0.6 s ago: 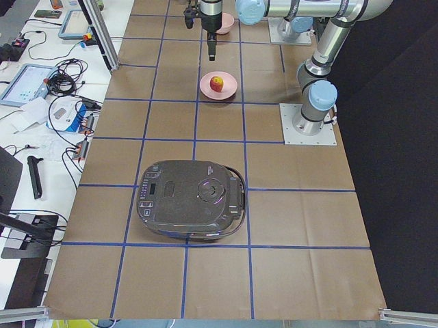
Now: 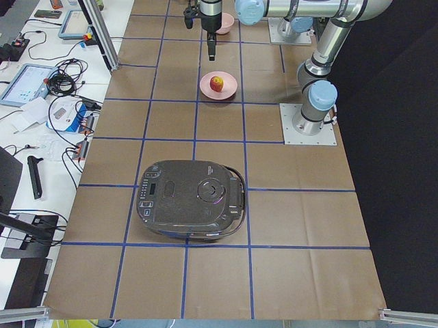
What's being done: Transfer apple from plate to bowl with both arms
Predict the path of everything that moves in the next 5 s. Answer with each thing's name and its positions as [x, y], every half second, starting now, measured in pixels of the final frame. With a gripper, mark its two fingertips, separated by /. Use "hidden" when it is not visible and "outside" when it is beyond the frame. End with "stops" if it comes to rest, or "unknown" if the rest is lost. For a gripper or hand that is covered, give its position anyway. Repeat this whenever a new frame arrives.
red-yellow apple: [216, 84] [216, 84] [216, 84] [216, 84] [216, 84] [217, 84] [216, 75] [215, 63] [213, 52] [212, 47] [211, 44]
pink bowl: [222, 23] hidden hidden hidden [222, 23] [224, 23] [222, 29] [218, 38] [214, 47] stops
left gripper: [212, 61]/[212, 51] [215, 66]/[215, 58] [218, 72]/[217, 64] [215, 81]/[215, 72] [212, 90]/[213, 80] [214, 90]/[214, 81] [213, 81]/[213, 73] [211, 70]/[211, 61] [209, 58]/[209, 50] [210, 53]/[209, 45] [213, 50]/[210, 43]

